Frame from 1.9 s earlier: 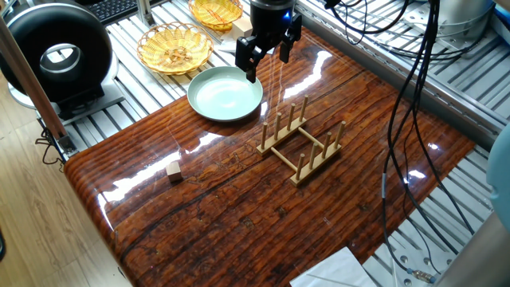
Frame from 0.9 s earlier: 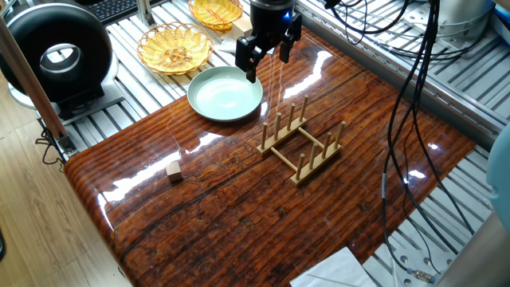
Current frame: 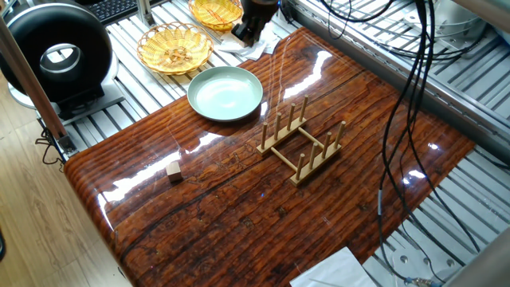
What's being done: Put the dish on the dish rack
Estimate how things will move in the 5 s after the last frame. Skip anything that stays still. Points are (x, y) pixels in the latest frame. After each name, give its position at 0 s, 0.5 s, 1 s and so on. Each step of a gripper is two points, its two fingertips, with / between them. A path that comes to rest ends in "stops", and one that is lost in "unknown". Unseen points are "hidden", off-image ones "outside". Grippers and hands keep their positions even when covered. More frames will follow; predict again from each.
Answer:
gripper: (250, 43)/(250, 43) (249, 38)/(249, 37) (255, 45)/(255, 45) (258, 49)/(259, 48) (255, 45)/(255, 45) (255, 35)/(255, 35) (251, 37)/(252, 37) (248, 37)/(249, 37) (247, 42)/(247, 42) (241, 47)/(242, 45) (235, 51)/(245, 43)

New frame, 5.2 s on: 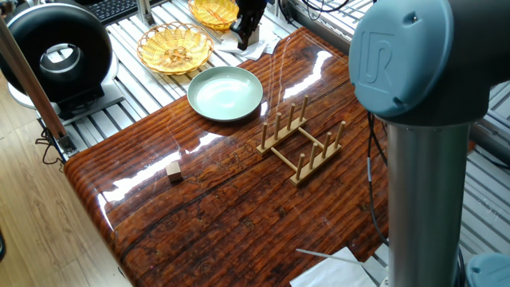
gripper: (233, 52)/(246, 42) (233, 55)/(248, 44) (232, 57)/(248, 46) (234, 60)/(249, 48) (234, 61)/(249, 48) (235, 60)/(250, 47) (239, 61)/(253, 47) (237, 62)/(250, 49) (233, 62)/(246, 50) (232, 65)/(245, 55) (233, 68)/(245, 57)

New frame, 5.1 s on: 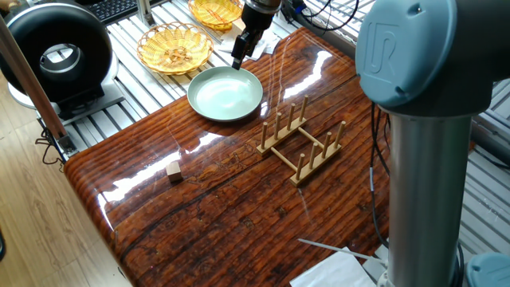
pale green dish: (225, 93) (225, 93) (225, 93) (225, 93) (225, 93) (225, 93) (222, 94) (213, 92) (206, 90) (213, 90) (221, 91)
gripper: (234, 67)/(245, 56) (237, 67)/(248, 55) (238, 64)/(249, 51) (237, 64)/(248, 51) (232, 68)/(242, 59) (234, 71)/(237, 69) (236, 73)/(236, 73) (229, 71)/(229, 71) (224, 68)/(224, 68) (229, 63)/(230, 63) (236, 62)/(236, 61)

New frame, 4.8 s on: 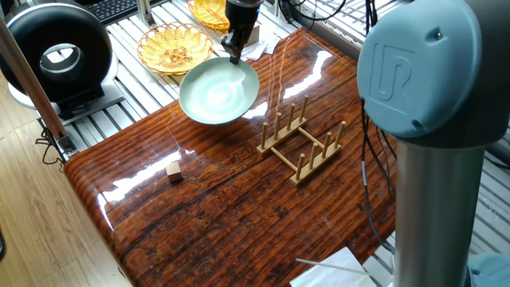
pale green dish: (219, 90) (224, 91) (225, 92) (215, 89) (208, 86) (207, 84) (212, 76) (222, 53) (241, 47) (260, 40) (272, 36)
gripper: (233, 62)/(233, 62) (236, 62)/(236, 62) (236, 63)/(236, 62) (230, 62)/(230, 61) (223, 59)/(224, 59) (221, 57)/(221, 57) (226, 49)/(226, 49) (234, 19)/(234, 19) (249, 5)/(249, 4) outside outside

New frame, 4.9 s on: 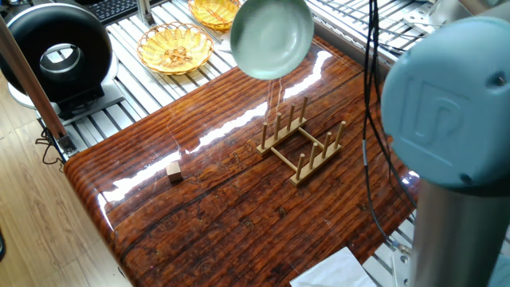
pale green dish: (272, 36) (272, 36) (263, 38) (253, 41) (244, 45) (240, 49) (253, 44) (273, 42) (283, 48) (285, 59) (287, 66)
gripper: outside outside outside (255, 1)/(255, 0) (247, 8)/(248, 7) (243, 13)/(243, 13) (252, 6)/(252, 5) (270, 0)/outside (280, 4)/(280, 4) (284, 18)/(284, 17) (285, 24)/(285, 24)

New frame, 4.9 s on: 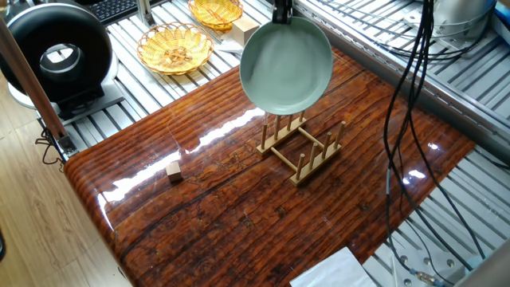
pale green dish: (286, 65) (289, 68) (296, 68) (307, 66) (321, 67) (327, 76) (331, 88) (327, 94) (322, 103) (317, 111) (316, 110)
gripper: (285, 24)/(285, 24) (287, 28)/(287, 28) (289, 27)/(289, 27) (301, 24)/(301, 24) (312, 24)/(312, 23) (321, 29)/(321, 28) (323, 43)/(323, 42) (321, 53)/(321, 53) (317, 61)/(317, 60) (312, 66)/(312, 65) (308, 66)/(308, 66)

